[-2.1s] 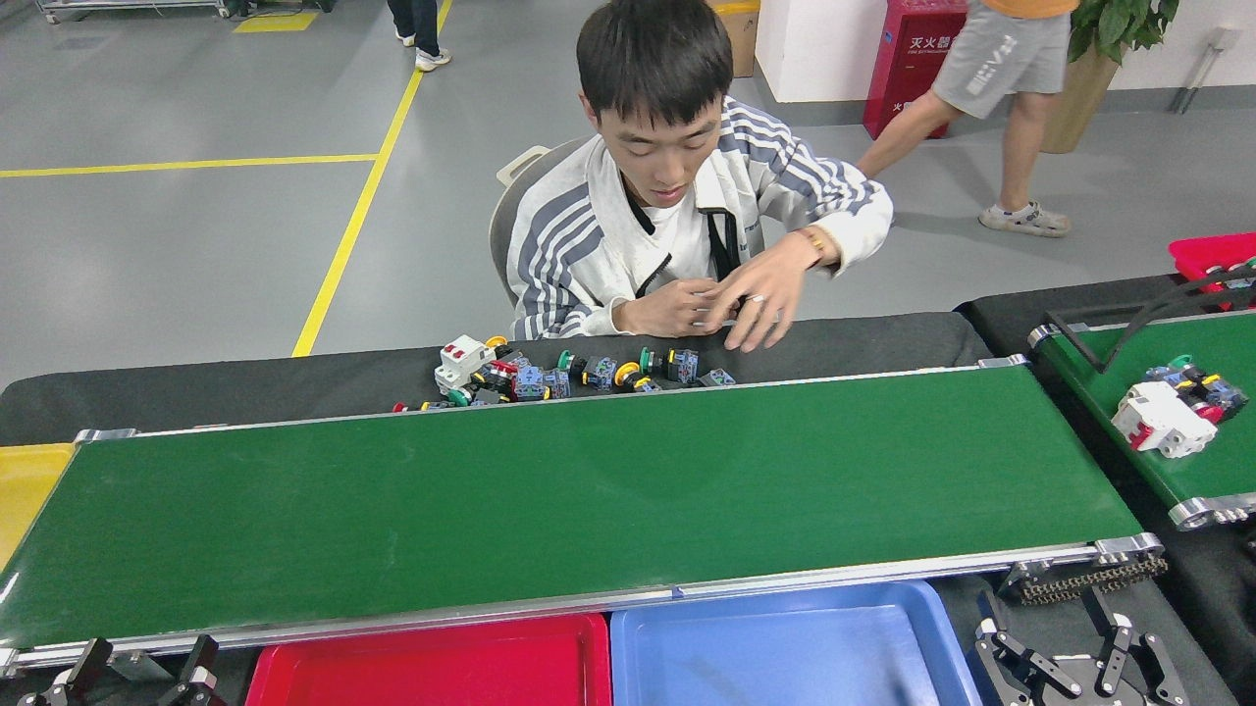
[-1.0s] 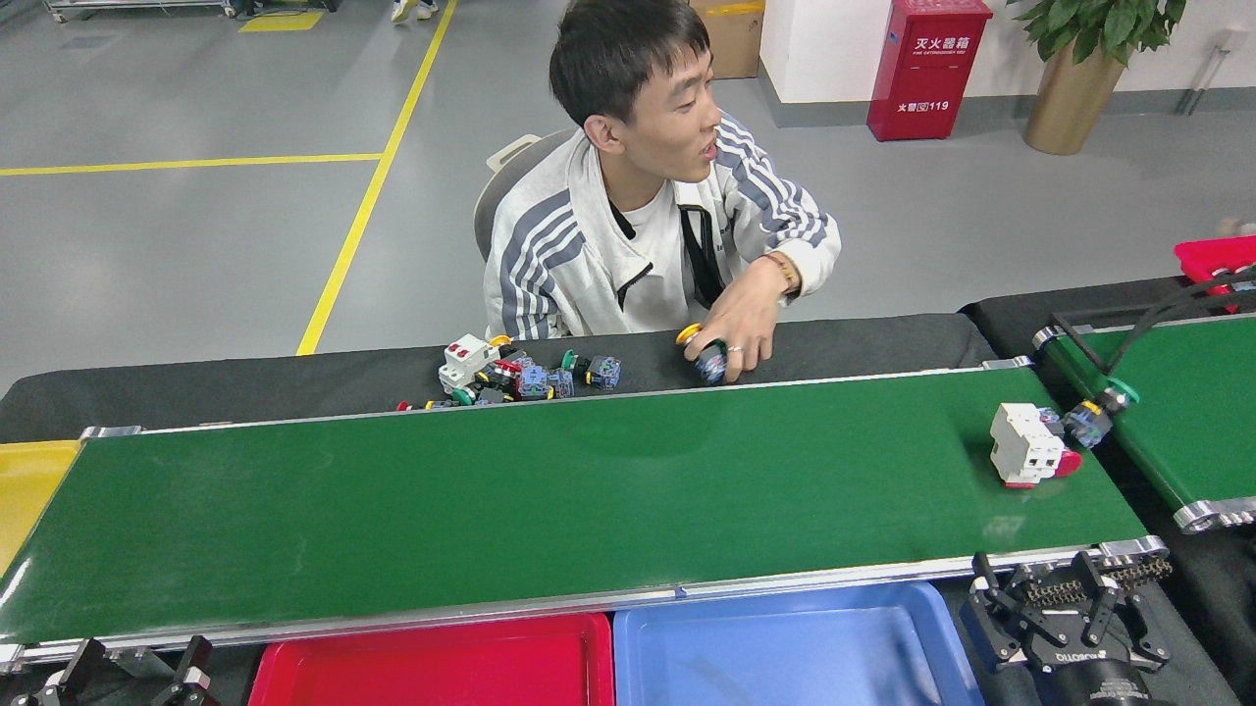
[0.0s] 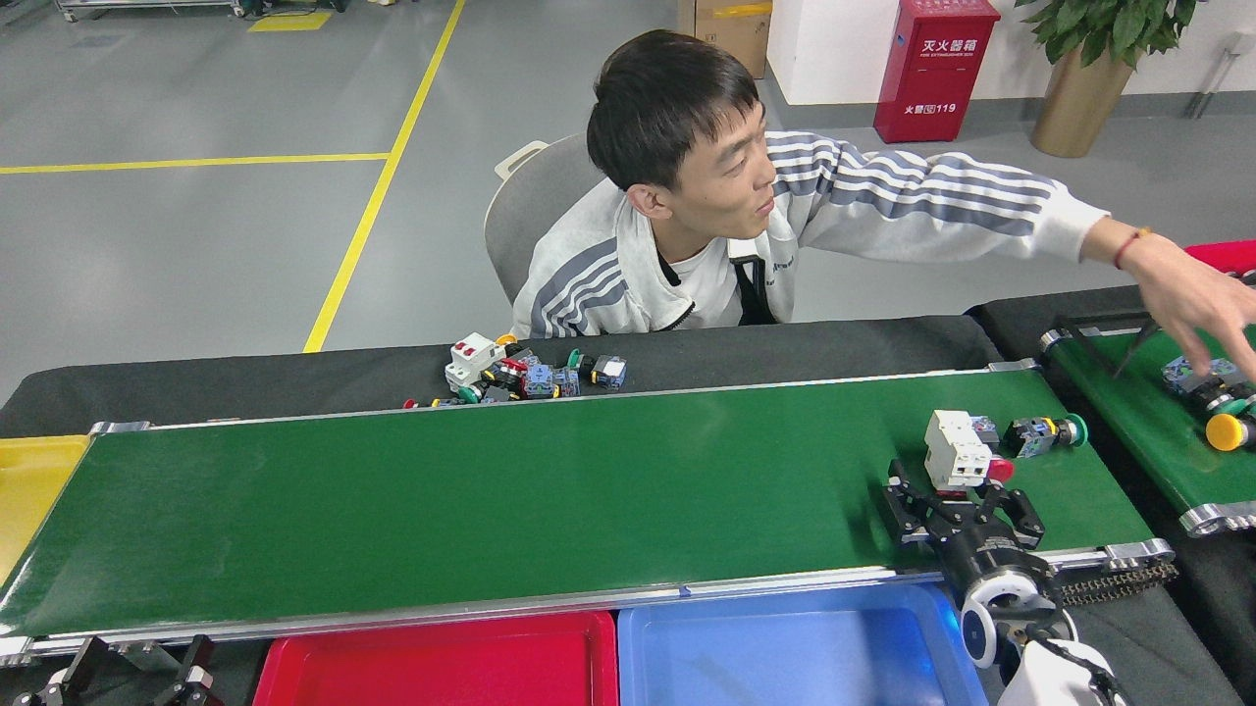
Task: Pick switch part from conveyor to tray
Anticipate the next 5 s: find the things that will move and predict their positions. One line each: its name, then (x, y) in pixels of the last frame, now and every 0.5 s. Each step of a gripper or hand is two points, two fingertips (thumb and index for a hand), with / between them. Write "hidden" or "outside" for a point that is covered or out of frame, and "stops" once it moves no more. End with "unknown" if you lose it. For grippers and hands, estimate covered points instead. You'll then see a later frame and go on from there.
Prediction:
white circuit breaker: (956, 451) (903, 432) (768, 663) hidden hidden hidden hidden hidden hidden hidden hidden
red push-button switch: (991, 449) (944, 449) (898, 451) (861, 456) (824, 460) (789, 463) (729, 460) (663, 455) hidden hidden hidden
green push-button switch: (1044, 435) (1003, 437) (962, 437) (926, 443) (892, 447) (857, 448) (819, 448) (780, 451) (747, 455) (700, 457) (665, 459)
yellow push-button switch: (1242, 431) (1197, 437) (1137, 453) (1095, 471) (1062, 482) (1026, 488) (990, 492) (953, 496) (920, 502) (871, 502) (836, 504)
green push-button switch: (1199, 384) (1154, 394) (1088, 417) (1044, 437) (1010, 444) (978, 448) (944, 451) (908, 455) (876, 459) (828, 459) (795, 463)
green push-button switch: (1234, 380) (1189, 390) (1143, 396) (1087, 419) (1048, 434) (1015, 438) (981, 441) (945, 445) (914, 449) (867, 451) (834, 453)
green push-button switch: (597, 371) (597, 371) (587, 376) (857, 322) (1193, 366) (1136, 396) (1095, 405) (1053, 418) (1024, 424) (979, 426) (948, 428)
red push-button switch: (555, 384) (555, 384) (548, 384) (852, 335) (1237, 384) (1196, 423) (1132, 449) (1051, 481) (1022, 486) (973, 486) (938, 490)
red push-button switch: (524, 377) (524, 377) (516, 378) (519, 378) (522, 378) (528, 378) (536, 376) (688, 356) (1043, 315) (1179, 369) (1152, 373)
red push-button switch: (499, 394) (499, 394) (491, 394) (493, 394) (498, 394) (504, 394) (530, 388) (713, 358) (1072, 307) (1220, 395) (1187, 404)
yellow push-button switch: (518, 353) (518, 353) (508, 353) (512, 355) (516, 354) (521, 352) (523, 350) (530, 345) stops
human hand on the right: (1201, 373)/(1254, 377) (634, 322)/(657, 348) (527, 362)/(545, 390) (820, 336)/(856, 340) (1011, 362)/(1045, 351) (628, 338)/(626, 366) (525, 365)/(521, 394) (702, 342)/(717, 375) (1053, 295)/(1092, 326) (1216, 367)/(1249, 352) (928, 298)/(944, 320)
robot's right gripper: (944, 460)/(911, 460) (901, 441)/(901, 441) (839, 602)/(777, 660) (947, 582)/(861, 577) (909, 507)/(824, 503) (834, 474)/(756, 472) (752, 454)/(751, 454) (558, 507)/(492, 554) (586, 535)/(504, 581) (890, 581)/(801, 576) (867, 523)/(782, 521)

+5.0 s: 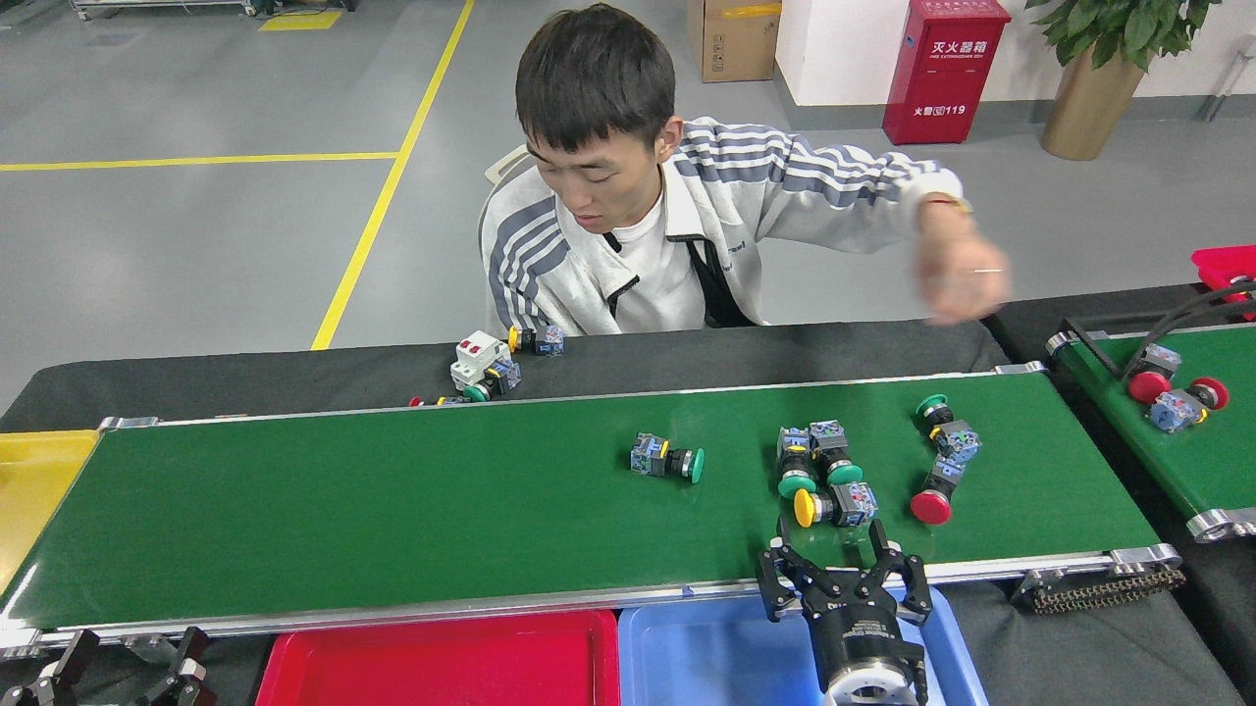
green push-button switch: (665, 459) (629, 461) (593, 463) (549, 465) (506, 469) (451, 477) (407, 481) (368, 479) (347, 485) (367, 556) (418, 704)
yellow push-button switch: (836, 504) (799, 502) (760, 492) (709, 476) (479, 679) (442, 694) (442, 694) (442, 691) (449, 690) (466, 683) (491, 670)
green push-button switch: (795, 463) (756, 464) (725, 449) (682, 445) (639, 449) (585, 453) (542, 455) (503, 458) (474, 459) (448, 458) (419, 457)
green push-button switch: (834, 453) (796, 453) (758, 439) (714, 431) (670, 434) (618, 435) (576, 439) (538, 442) (510, 443) (485, 443) (458, 443)
green push-button switch: (948, 428) (913, 432) (880, 433) (839, 435) (796, 437) (744, 437) (701, 441) (663, 442) (635, 444) (609, 446) (580, 448)
red push-button switch: (938, 490) (902, 492) (864, 496) (820, 498) (772, 498) (716, 500) (673, 502) (632, 505) (600, 507) (570, 510) (538, 510)
red push-button switch: (1152, 373) (1140, 389) (1065, 425) (1036, 435) (992, 435) (936, 431) (891, 433) (854, 435) (829, 440) (812, 443) (791, 440)
red push-button switch: (1187, 404) (1155, 421) (1115, 400) (1047, 426) (1006, 427) (950, 424) (911, 424) (873, 426) (854, 430) (843, 434) (812, 432)
white circuit breaker: (479, 359) (478, 359) (512, 314) (1221, 335) (1211, 419) (1140, 410) (1043, 453) (1004, 457) (978, 463) (956, 473) (929, 479)
green push-button switch: (493, 380) (493, 379) (508, 342) (1227, 343) (1251, 425) (1191, 420) (1122, 428) (1073, 473) (1047, 481) (1025, 492) (998, 503)
yellow push-button switch: (536, 341) (538, 342) (559, 359) (557, 359) (552, 359) (518, 363) (450, 393) (521, 371) (721, 323) (1059, 298) (1177, 438)
red push-button switch: (438, 408) (441, 406) (438, 406) (436, 406) (431, 406) (414, 412) (436, 402) (494, 388) (717, 334) (1092, 307) (1240, 444)
human hand on the right: (930, 298)/(946, 320) (460, 338)/(462, 370) (494, 293)/(492, 336) (1177, 351)/(1236, 337) (1108, 323)/(1171, 315) (469, 347)/(492, 381) (414, 380)/(405, 403) (469, 364)/(464, 385) (677, 321)/(696, 334) (1053, 301)/(1097, 290) (1144, 373)/(1159, 348)
robot's left gripper: (96, 635)/(196, 632) (96, 634)/(197, 632) (94, 632)/(195, 631) (90, 632)/(191, 631) (170, 543)/(263, 555) (337, 507)/(413, 537) (355, 500)/(425, 521) (344, 474)/(415, 483) (353, 463)/(353, 463) (391, 558)/(396, 561) (344, 645)/(416, 691)
robot's right gripper: (867, 523)/(782, 521) (833, 504)/(753, 504) (758, 474)/(745, 475) (700, 469)/(699, 469) (532, 579)/(457, 651) (809, 562)/(722, 564) (865, 543)/(777, 538) (873, 482)/(791, 479) (881, 462)/(802, 456) (871, 457)/(794, 453) (817, 439)/(790, 438)

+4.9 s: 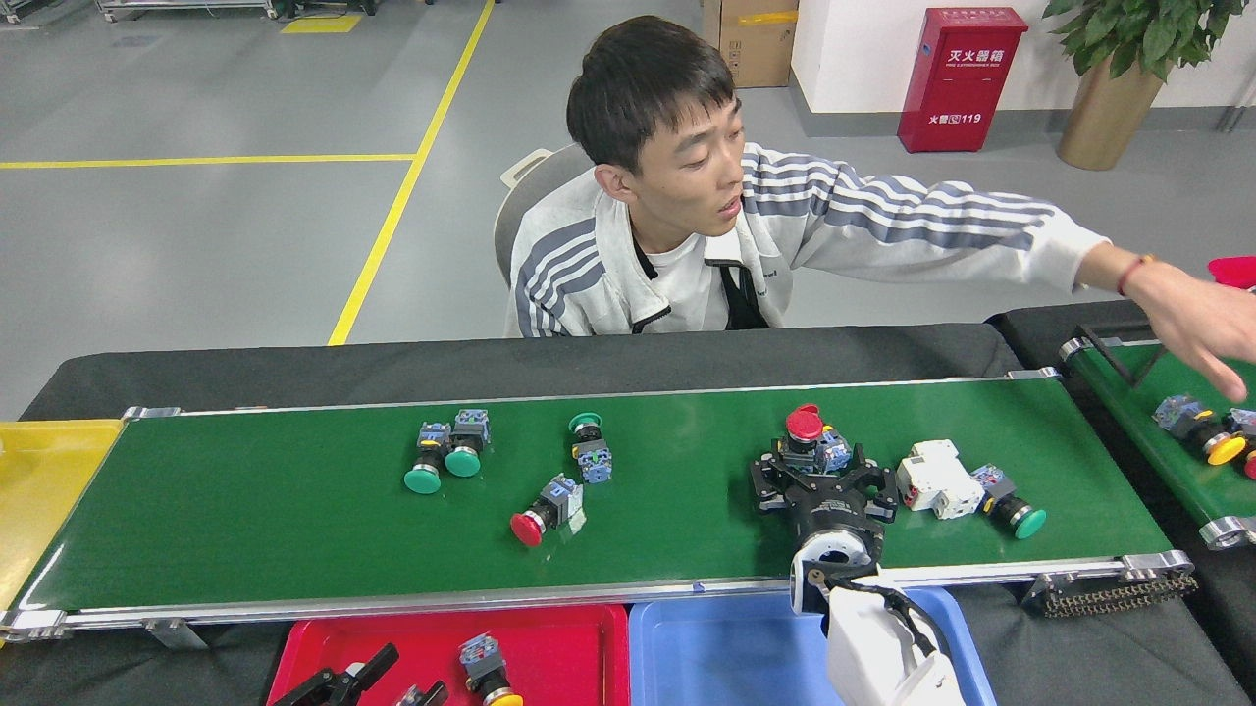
green push-button switch: (428, 457) (391, 459) (344, 462) (294, 468) (241, 476) (247, 450) (276, 449) (363, 642) (408, 698) hidden hidden
green push-button switch: (467, 443) (431, 443) (383, 446) (336, 452) (285, 458) (282, 444) (313, 453) (394, 659) (444, 687) (454, 698) (468, 704)
green push-button switch: (589, 447) (554, 449) (507, 451) (460, 456) (408, 462) (369, 466) (351, 462) (315, 463) (273, 465) (233, 467) (195, 469)
red push-button switch: (547, 510) (508, 512) (458, 515) (408, 519) (355, 528) (319, 536) (334, 556) (303, 561) (254, 565) (207, 567) (172, 566)
red push-button switch: (801, 441) (761, 436) (519, 603) (393, 661) (370, 668) (372, 669) (385, 662) stops
red push-button switch: (824, 437) (774, 416) (504, 552) (438, 662) (413, 692) (412, 694) (426, 687) (428, 685) (432, 673) stops
white circuit breaker: (938, 479) (902, 482) (853, 482) (804, 482) (753, 482) (713, 486) (688, 485) (658, 485) (606, 490) (562, 493) (522, 497)
green push-button switch: (1007, 502) (970, 506) (920, 504) (871, 504) (818, 502) (778, 505) (753, 509) (719, 509) (595, 556) (521, 607) (480, 633)
yellow push-button switch: (1199, 429) (1107, 463) (1064, 467) (1018, 465) (967, 461) (930, 464) (911, 473) (877, 475) (840, 479) (798, 483) (758, 485)
red push-button switch: (1250, 441) (1208, 452) (1123, 463) (1063, 463) (1012, 459) (975, 462) (956, 471) (924, 475) (885, 479) (843, 481) (805, 484)
human hand on the right: (1240, 396)/(1254, 361) (845, 301)/(866, 307) (744, 287)/(762, 297) (697, 271)/(711, 281) (666, 265)/(680, 273) (660, 266)/(674, 276) (682, 262)/(697, 270) (671, 258)/(688, 264) (605, 240)/(624, 246) (547, 228)/(566, 238) (512, 225)/(528, 237)
human hand on the left: outside outside outside outside outside outside outside outside (685, 314)/(696, 329) (661, 298)/(669, 319) (637, 283)/(642, 305)
robot's left gripper: (375, 650)/(443, 702) (192, 627)/(284, 633) (208, 511)/(294, 513) (245, 497)/(323, 504) (226, 466)/(304, 467) (266, 438)/(287, 438) (305, 435)/(310, 436) (357, 639)/outside (253, 633)/(332, 678) (82, 619)/(169, 637) (122, 564)/(201, 580)
robot's right gripper: (852, 448)/(782, 444) (764, 424)/(763, 424) (525, 526)/(459, 596) (512, 562)/(447, 638) (832, 584)/(747, 582) (842, 538)/(757, 537) (797, 515)/(727, 519) (720, 496)/(719, 497) (598, 548)/(533, 608) (607, 570)/(535, 629) (861, 617)/(773, 611)

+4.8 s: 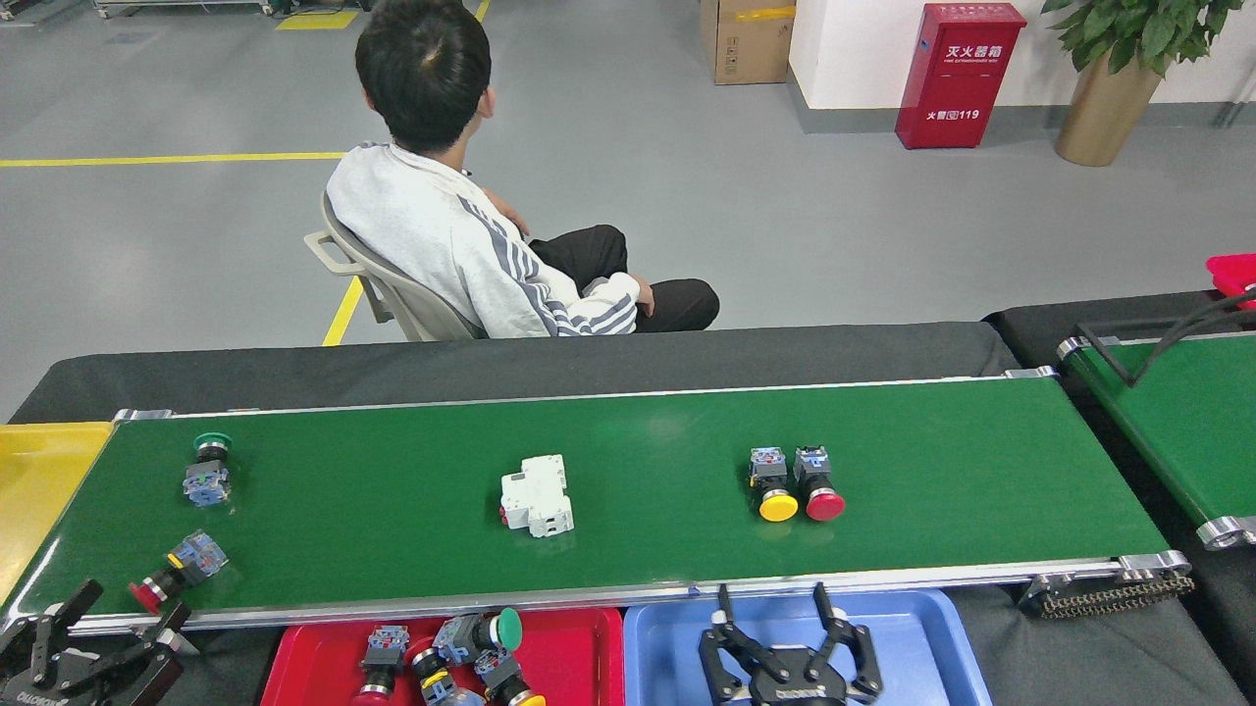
green push-button switch: (459, 704) (485, 704) (492, 704) (497, 703) (493, 703) hidden hidden hidden hidden hidden hidden
green push-button switch: (208, 469) (169, 469) (145, 463) (116, 462) (49, 492) (8, 516) stops
red push-button switch: (179, 569) (158, 561) (234, 627) (281, 667) hidden hidden hidden hidden hidden hidden hidden
white circuit breaker: (536, 496) (493, 498) (461, 496) (428, 495) (377, 500) (326, 505) (283, 502) (243, 493) (227, 478) (359, 519) (669, 640)
yellow push-button switch: (771, 484) (730, 486) (699, 488) (674, 482) (597, 492) (476, 588) (442, 641) stops
red push-button switch: (818, 482) (777, 486) (744, 472) (701, 447) (641, 426) (593, 429) (556, 431) (522, 431) (488, 432) (449, 434) (407, 438)
human hand on the right: (512, 225)/(528, 237) outside outside outside outside outside (534, 80)/(536, 92) stops
human hand on the left: (646, 288)/(652, 312) (618, 273)/(622, 291) outside outside outside (487, 135)/(493, 155) (493, 130)/(500, 150) (502, 128)/(512, 145) stops
robot's left gripper: (107, 582)/(188, 601) (177, 549)/(187, 551) (224, 574)/(235, 579) (309, 675)/outside (202, 675)/(292, 702) (198, 596)/(293, 605) (272, 531)/(360, 534) (200, 500)/(287, 491) (212, 482)/(224, 480) (303, 493)/(310, 494) (663, 627)/(680, 647)
robot's right gripper: (833, 598)/(746, 597) (818, 530)/(732, 532) (752, 515)/(672, 523) (702, 457)/(681, 459) (628, 452)/(627, 452) (472, 594)/(400, 674) (724, 538)/(639, 560) (1097, 617)/(998, 604) (1123, 616)/(1025, 610) stops

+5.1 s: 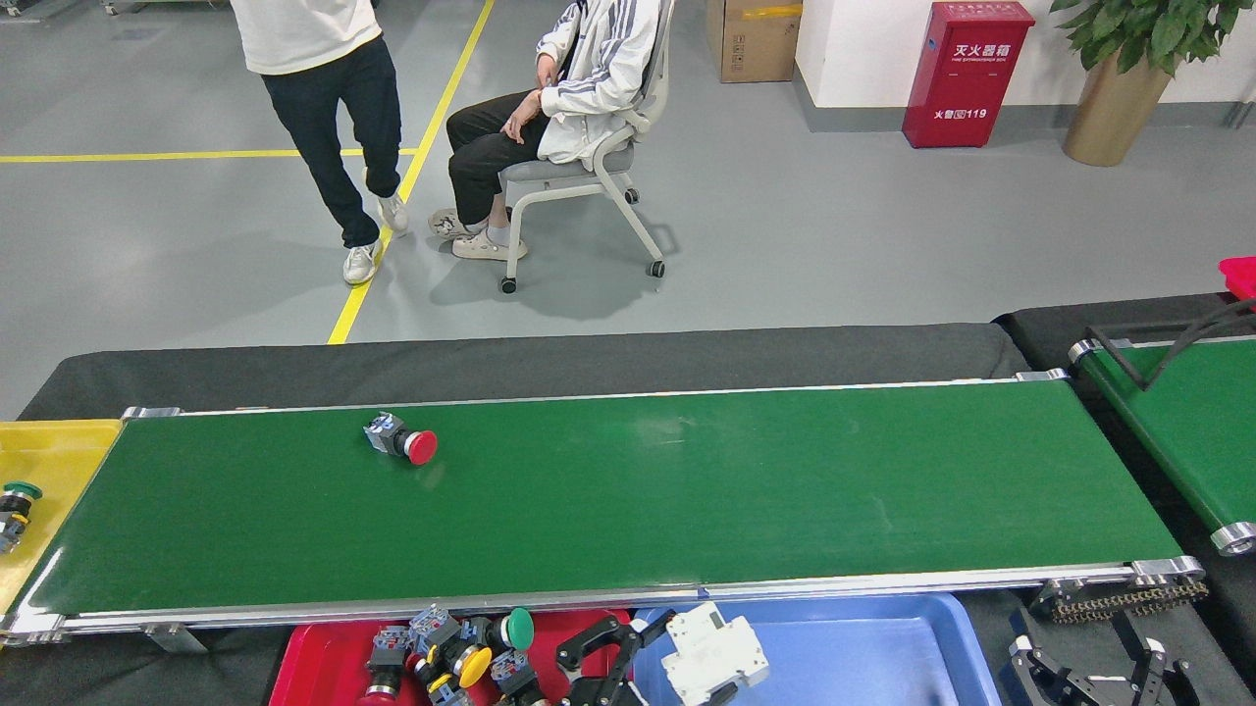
white circuit breaker: (712, 655) (710, 679) (714, 681) (714, 681) (714, 679) (709, 677) (704, 677) (706, 677) stops
green push-button switch: (493, 633) (494, 633) (499, 632) (500, 631) (500, 630) (495, 631) (491, 631) (492, 631) (494, 631) (500, 631) (523, 633)
red push-button switch: (400, 439) (365, 439) (333, 438) (297, 440) (262, 441) (218, 441) (187, 439) (237, 438) (368, 518) (418, 660) (450, 700)
human hand on the right: (540, 78)/(542, 90) (545, 78)/(547, 90) (552, 78)/(554, 90) (555, 77)/(557, 89) (562, 75)/(564, 87) (554, 73)/(560, 85) (547, 73)/(555, 84) (551, 72)/(559, 84) (557, 71)/(565, 82) (557, 72)/(565, 84) (580, 73)/(587, 84)
human hand on the left: (502, 128)/(516, 143) (508, 128)/(520, 141) (515, 126)/(527, 140) (516, 126)/(528, 139) (516, 127)/(530, 141) (512, 128)/(523, 143) (509, 126)/(519, 144) (513, 124)/(523, 140) (518, 124)/(528, 139) (521, 122)/(532, 138) (540, 122)/(553, 136)
robot's left gripper: (682, 625)/(722, 674) (599, 583)/(672, 645) (184, 609)/(278, 607) (220, 492)/(310, 491) (222, 464)/(305, 456) (203, 442)/(281, 428) (203, 435)/(216, 433) (216, 420)/(225, 419) (380, 548)/(396, 562) (361, 638)/(427, 696) (182, 647)/(268, 666)
robot's right gripper: (1117, 614)/(1020, 612) (1124, 614)/(1027, 612) (1117, 616)/(1021, 613) (1082, 619)/(987, 618) (1065, 621)/(972, 621) (1064, 621)/(971, 621) (1059, 617)/(967, 617) (1057, 616)/(965, 617) (1058, 617)/(966, 618) (1049, 615)/(958, 616) (1045, 607)/(954, 609)

